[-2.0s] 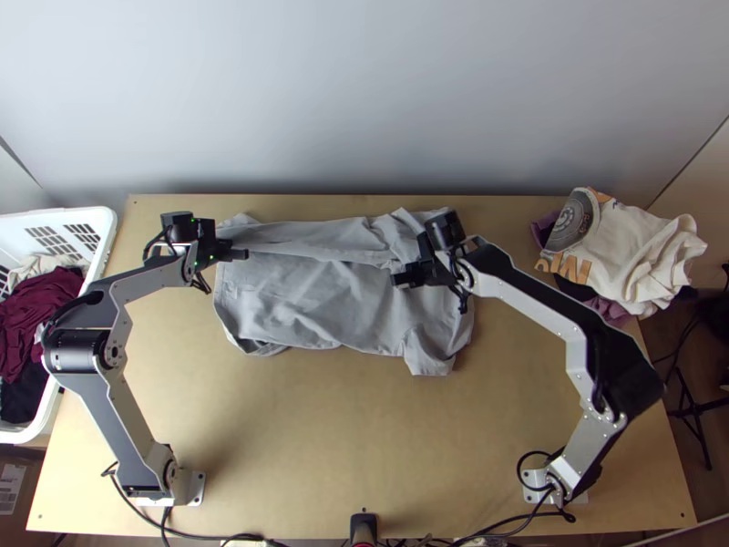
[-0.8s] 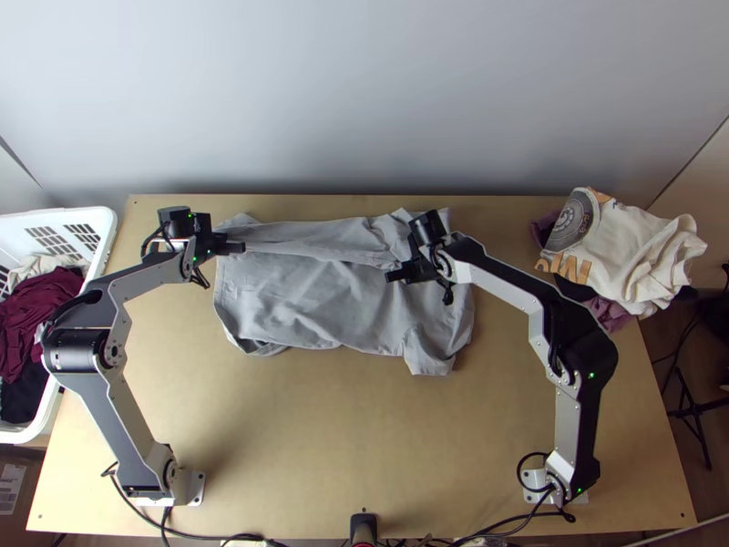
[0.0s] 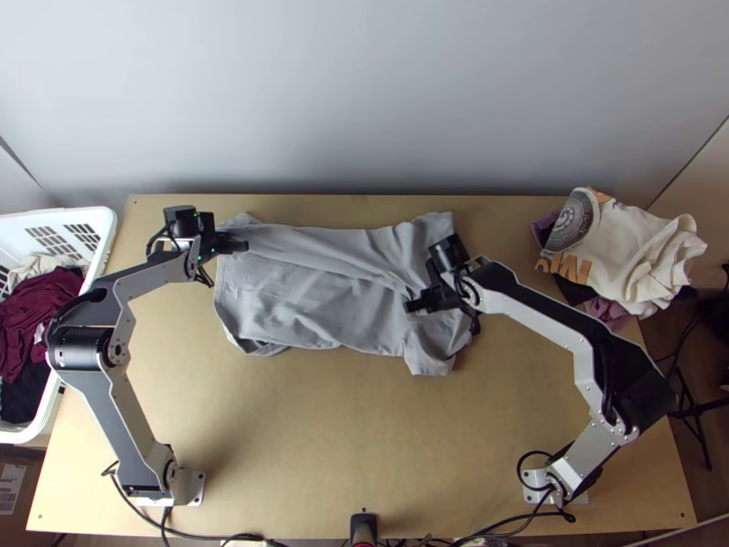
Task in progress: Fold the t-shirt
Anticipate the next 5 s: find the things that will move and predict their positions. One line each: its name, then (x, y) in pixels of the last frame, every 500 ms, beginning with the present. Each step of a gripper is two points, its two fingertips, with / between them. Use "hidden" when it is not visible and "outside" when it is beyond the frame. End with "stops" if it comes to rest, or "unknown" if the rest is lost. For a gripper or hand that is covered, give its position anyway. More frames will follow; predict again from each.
robot's left gripper: (227, 233)/(227, 233) (220, 238)/(225, 238) (194, 265)/(215, 264) (199, 318)/(225, 318) (201, 322)/(232, 321) (212, 333)/(242, 332) (234, 351)/(264, 351) (228, 347)/(259, 346) (241, 348)/(241, 348) stops
robot's right gripper: (427, 301)/(428, 300) (435, 308)/(468, 299) (449, 298)/(488, 292) (442, 364)/(478, 356) (431, 372)/(465, 361) (423, 362)/(457, 351) (423, 358)/(458, 348) (423, 357)/(457, 347) (423, 356)/(454, 347) (426, 358)/(456, 350) (435, 367)/(465, 359)

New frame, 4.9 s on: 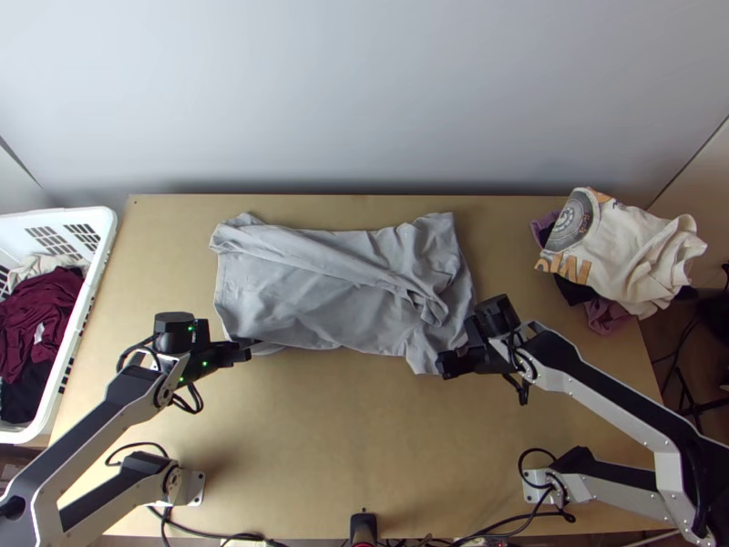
gray t-shirt: (346, 291) (346, 291) (345, 289) (344, 296) (339, 282) (338, 271) stops
robot's left gripper: (237, 347)/(237, 347) (236, 343)/(236, 343) (232, 343)/(232, 343) (212, 348)/(212, 348) (200, 306)/(200, 306) (199, 258)/(199, 258) (216, 240)/(216, 240) (214, 248)/(230, 229) (198, 267)/(214, 249) (210, 276)/(223, 258) (230, 269)/(243, 251)
robot's right gripper: (433, 365)/(464, 357) (439, 364)/(458, 360) (446, 347)/(447, 347) (459, 357)/(460, 357) (454, 289)/(454, 289) (442, 238)/(443, 238) (438, 235)/(439, 236) (427, 248)/(459, 251) (442, 257)/(477, 259) (439, 271)/(476, 270) (444, 270)/(482, 271)

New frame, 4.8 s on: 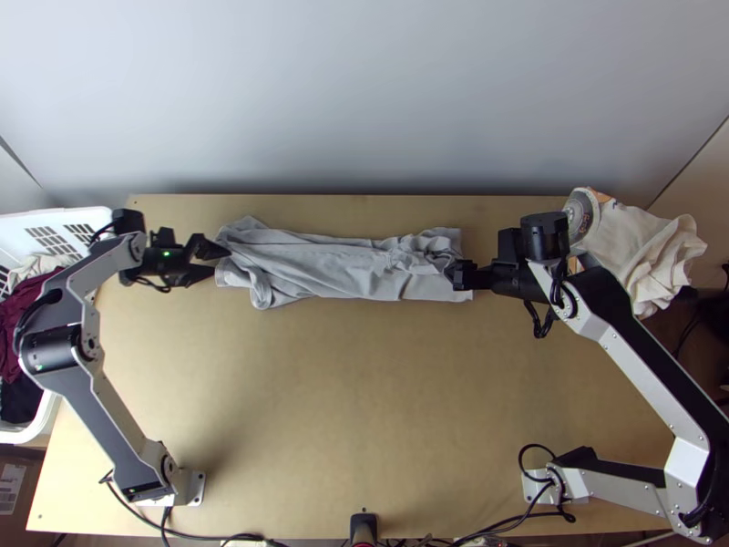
gray t-shirt: (341, 267) (344, 267) (344, 268) (328, 270) (342, 269) (364, 268) (382, 269) (399, 268) (415, 259) (421, 259) (415, 268)
robot's left gripper: (219, 271)/(232, 253) (250, 267)/(264, 249) (271, 272)/(272, 271) (240, 261)/(240, 261) (283, 248)/(285, 248) (338, 252)/(339, 252) (391, 257)/(392, 256) (434, 264)/(447, 264) (457, 228)/(487, 222) (460, 229)/(492, 230) (402, 261)/(429, 276)
robot's right gripper: (441, 271)/(478, 271) (448, 273)/(486, 274) (452, 275)/(490, 277) (454, 278)/(492, 280) (461, 282)/(498, 284) (465, 294)/(502, 295) (465, 310)/(500, 311) (471, 319)/(505, 322) (475, 325)/(508, 327) (471, 324)/(504, 325) (467, 322)/(499, 323)

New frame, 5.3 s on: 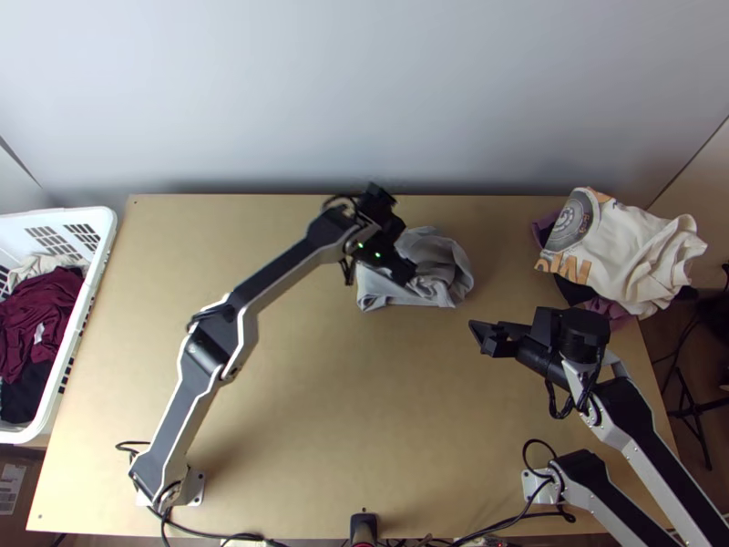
gray t-shirt: (412, 269) (412, 269) (412, 269) (394, 263) (381, 251) (480, 186) (591, 151) (641, 180) (640, 202) (638, 225) (636, 238)
robot's left gripper: (386, 254)/(412, 274) (331, 252)/(360, 273) (268, 268)/(301, 277) (240, 276)/(274, 283) (221, 287)/(255, 292) (214, 294)/(248, 295) (217, 308)/(250, 306) (200, 311)/(233, 308) (191, 323)/(224, 320) (177, 329)/(212, 326) (169, 330)/(203, 326)
robot's right gripper: (466, 322)/(497, 323) (464, 320)/(495, 323) (449, 291)/(478, 302) (406, 270)/(430, 284) (394, 265)/(398, 266) (478, 183)/(483, 185) (618, 141)/(624, 143) (642, 199)/(648, 202) (605, 269)/(611, 271) (608, 277)/(632, 286) (619, 267)/(660, 279)

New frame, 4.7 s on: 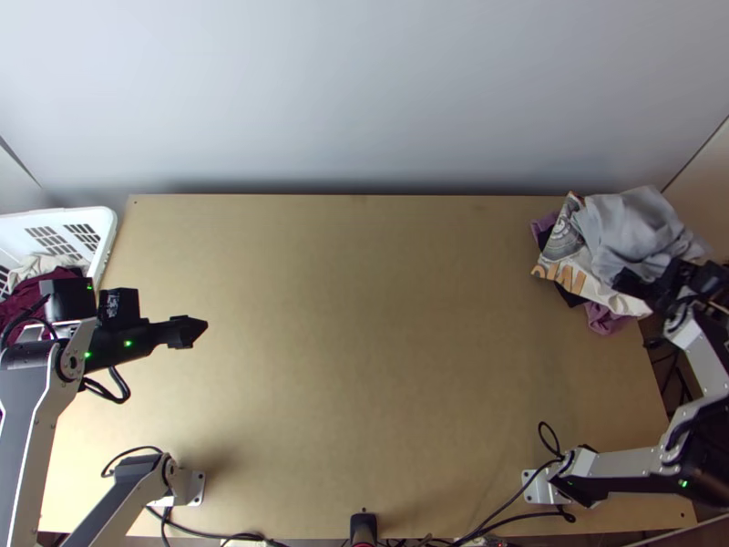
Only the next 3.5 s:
robot's left gripper: (173, 330)/(208, 326) (164, 330)/(199, 325) (136, 319)/(173, 311) (128, 321)/(167, 317) (144, 323)/(183, 326) (154, 331)/(193, 335) stops
robot's right gripper: (619, 269)/(657, 282) (611, 275)/(654, 285) (570, 295)/(614, 301) (563, 296)/(611, 292) (538, 322)/(588, 307) (517, 332)/(562, 318) (515, 340)/(559, 331) (515, 341)/(559, 333)

